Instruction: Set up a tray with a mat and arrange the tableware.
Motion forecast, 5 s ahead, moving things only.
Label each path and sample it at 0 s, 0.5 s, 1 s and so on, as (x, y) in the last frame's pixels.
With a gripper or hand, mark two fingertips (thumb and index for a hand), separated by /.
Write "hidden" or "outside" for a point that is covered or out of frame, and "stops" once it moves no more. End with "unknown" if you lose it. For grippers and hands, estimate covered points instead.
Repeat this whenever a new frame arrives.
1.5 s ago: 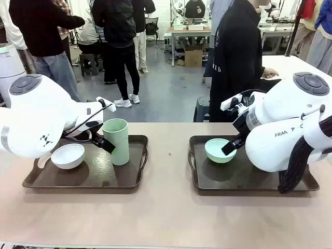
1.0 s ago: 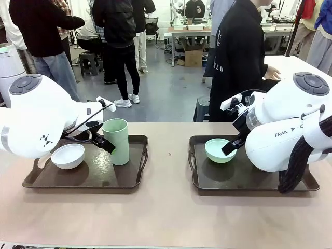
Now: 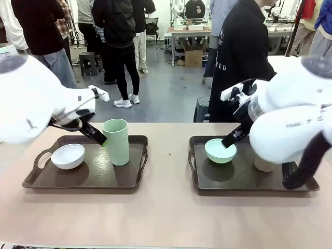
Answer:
beige cloth mat: hidden hidden (289, 64) (278, 69) (264, 78) (243, 86) (202, 87) (152, 84) (120, 91) (106, 100) (101, 104)
hand on the left: outside outside (298, 63)/(309, 66) (284, 67)/(292, 69) (266, 74)/(273, 78) (235, 80)/(240, 85) (193, 80)/(191, 84) (145, 76)/(142, 78) (115, 81)/(118, 82) (95, 91)/(99, 92) (89, 95)/(89, 97)
hand on the right: outside outside (280, 58)/(285, 59) (267, 64)/(273, 66) (259, 72)/(266, 75) (249, 81)/(253, 85) (214, 86)/(218, 90) (165, 85)/(167, 88) (131, 87)/(133, 92) (119, 95)/(124, 101) (115, 98)/(121, 103)
robot's left gripper: (105, 144)/(88, 133) (76, 151)/(59, 139) (83, 138)/(67, 134) (51, 121)/(48, 135) outside outside outside stops
robot's right gripper: (243, 133)/(225, 145) (285, 158)/(257, 166) (289, 158)/(263, 156) outside outside outside outside stops

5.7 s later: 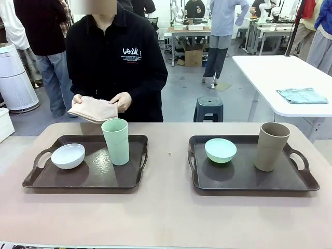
beige cloth mat: (94, 109) (99, 105) (106, 96) (107, 95) (107, 93) (111, 93) (116, 92) (119, 93) (119, 94) (120, 95) (117, 93)
hand on the left: (79, 102)/(75, 105) (83, 98)/(79, 102) (89, 93)/(86, 97) (96, 80)/(93, 87) (104, 67)/(101, 77) (105, 68)/(103, 75) (106, 68)/(105, 73) (105, 68)/(104, 73) (101, 68)/(100, 75) (96, 68)/(95, 76) (86, 70)/(88, 78)
hand on the right: (110, 102)/(117, 106) (113, 96)/(120, 100) (119, 84)/(126, 91) (114, 78)/(117, 86) (109, 73)/(109, 80) (109, 70)/(109, 77) (109, 68)/(109, 75) (113, 67)/(113, 73) (123, 68)/(123, 73) (132, 69)/(132, 74) (148, 70)/(148, 75)
robot's left gripper: outside outside outside outside outside outside (22, 100)/outside (16, 88)/outside (36, 120)/(10, 109) (41, 124)/(15, 113) (53, 135)/(31, 130)
robot's right gripper: outside outside outside outside (287, 106)/(293, 111) (267, 84)/(260, 99) (157, 105)/(141, 124) (171, 91)/(154, 113) (173, 109)/(163, 123) (166, 105)/(157, 118) (141, 105)/(135, 121)

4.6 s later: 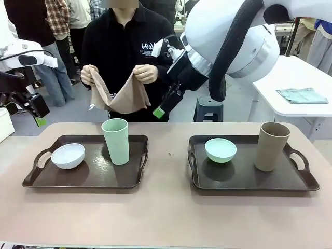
beige cloth mat: (120, 95) (116, 92) (113, 86) (106, 80) (101, 84) (111, 82) (109, 82) (106, 83) (114, 88) (118, 92) (118, 99)
hand on the left: (95, 68)/(94, 77) (84, 70)/(87, 78) (72, 56)/(78, 66) (87, 32)/(87, 40) (113, 39)/(107, 44) (110, 44)/(110, 49) (105, 41)/(105, 46) (100, 38)/(99, 43) (110, 46)/(106, 50) (113, 53)/(110, 58) (117, 66)/(112, 71)
hand on the right: (134, 69)/(134, 74) (151, 70)/(151, 76) (157, 72)/(157, 77) (148, 95)/(149, 100) (109, 57)/(106, 62) (112, 45)/(112, 49) (118, 51)/(119, 55) (124, 57)/(127, 61) (114, 48)/(110, 52) (116, 56)/(109, 62) (119, 68)/(112, 74)
robot's left gripper: (41, 124)/(16, 114) (55, 136)/(32, 131) (55, 136)/(33, 131) (63, 144)/(44, 141) (69, 140)/(49, 139) (72, 143)/(52, 142) (65, 145)/(47, 143) (60, 146)/(42, 144) (57, 155)/(38, 153) (61, 156)/(43, 154) (64, 156)/(46, 154)
robot's right gripper: (164, 101)/(156, 115) (136, 108)/(131, 124) (131, 105)/(129, 118) (142, 120)/(144, 130) (132, 128)/(132, 142) (132, 130)/(132, 143) (131, 135)/(130, 148) (127, 136)/(127, 149) (124, 135)/(123, 148) (119, 136)/(118, 149) (115, 137)/(114, 150)

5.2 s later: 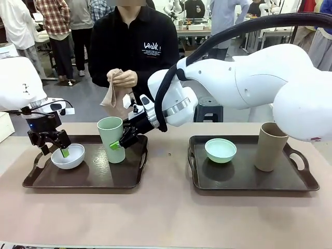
white bowl: (68, 156) (68, 156) (71, 157) (65, 143) (59, 130) (51, 118) stops
tall green cup: (112, 139) (110, 139) (110, 139) (109, 126) (108, 113) (107, 105) stops
beige cloth mat: (117, 102) (119, 106) (121, 106) (117, 100) (114, 93) (99, 111) (86, 142) (83, 164) (83, 170) stops
hand on the left: (119, 71)/(113, 76) (118, 76)/(114, 81) (100, 77)/(97, 83) (83, 66)/(83, 73) (65, 55)/(70, 62) (39, 88)/(42, 95) (14, 142)/(12, 146) (9, 166)/(2, 171) (24, 158)/(16, 165) (46, 139)/(39, 147) (67, 121)/(62, 128)
hand on the right: (121, 73)/(113, 78) (123, 78)/(114, 82) (136, 81)/(133, 86) (143, 72)/(139, 77) (149, 63)/(146, 69) (146, 95)/(143, 101) (137, 141)/(134, 149) (136, 155)/(136, 164) (142, 148)/(145, 154) (150, 136)/(153, 141) (157, 124)/(160, 127)
robot's left gripper: (66, 157)/(47, 154) (67, 158)/(53, 156) (63, 158)/(58, 158) (63, 158)/(62, 158) (56, 141)/(55, 141) (33, 111)/(32, 111) (38, 116)/(37, 116) stops
robot's right gripper: (112, 135)/(111, 148) (108, 137)/(108, 148) (106, 142)/(106, 145) (110, 136)/(110, 147) (107, 117)/(108, 130) (105, 101)/(106, 115) stops

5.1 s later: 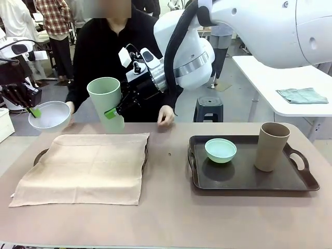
white bowl: (50, 116) (54, 128) (58, 139) (61, 145) (66, 149) (75, 156) stops
tall green cup: (107, 105) (110, 115) (113, 126) (114, 132) (114, 138) (114, 144) stops
hand on the left: (71, 117)/(66, 125) (93, 112)/(91, 118) (115, 106)/(115, 112) (124, 105)/(126, 110) (130, 106)/(132, 111) (144, 104)/(145, 110) (189, 97)/(188, 103) (220, 95)/(220, 101) (248, 95)/(248, 100) (268, 91)/(269, 96) (286, 87)/(286, 93)
hand on the right: (159, 122)/(161, 125) (143, 113)/(143, 117) (126, 105)/(124, 109) (120, 103)/(117, 108) (128, 104)/(124, 108) (145, 101)/(141, 105) (191, 94)/(188, 101) outside outside (257, 85)/(262, 88) (272, 81)/(278, 84)
robot's left gripper: (37, 116)/(37, 116) (37, 116)/(37, 116) (43, 135)/(42, 135) (51, 146)/(50, 146) (53, 149)/(52, 149) (66, 155)/(60, 155) (67, 157)/(58, 157) (66, 154)/(51, 154) (57, 138)/(41, 137) (57, 127)/(42, 122) (53, 118)/(37, 112)
robot's right gripper: (105, 102)/(106, 116) (105, 102)/(106, 116) (109, 117)/(111, 131) (111, 132)/(113, 145) (111, 137)/(113, 149) (110, 141)/(113, 154) (116, 143)/(119, 156) (127, 141)/(126, 154) (156, 134)/(148, 142) (210, 120)/(188, 126) (212, 103)/(183, 109)

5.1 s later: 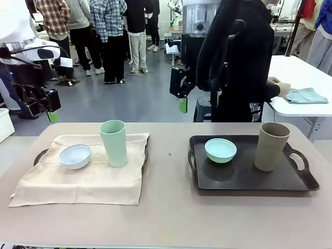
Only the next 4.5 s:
light blue cloth mat: (302, 96) (300, 96) (299, 95) (295, 93) (286, 86) (273, 85) (257, 87) (236, 91) (232, 97) (233, 102)
hand on the left: (289, 87)/(289, 92) (295, 88)/(297, 92) (301, 89)/(304, 93) (304, 88)/(307, 92) (291, 79)/(293, 84) (273, 77)/(273, 83) (251, 81)/(249, 87) (227, 86)/(223, 91) (219, 91)/(215, 97) (219, 94)/(214, 100)
hand on the right: (274, 80)/(281, 83) (280, 79)/(287, 82) (285, 77)/(293, 81) (289, 75)/(297, 80) (284, 72)/(291, 76) (274, 73)/(280, 77) (260, 77)/(265, 82) (243, 83)/(247, 85) (243, 88)/(249, 92) (249, 93)/(255, 97)
robot's left gripper: (53, 121)/(38, 115) (54, 122)/(39, 117) (56, 121)/(40, 117) (52, 109)/(38, 112) (55, 100)/(43, 108) (22, 79)/(18, 104) (20, 73)/(18, 98) outside outside outside
robot's right gripper: (213, 106)/(185, 112) (214, 108)/(187, 114) (220, 104)/(192, 108) (285, 99)/(254, 92) (277, 91)/(258, 71) (320, 85)/outside (316, 93)/outside outside outside outside

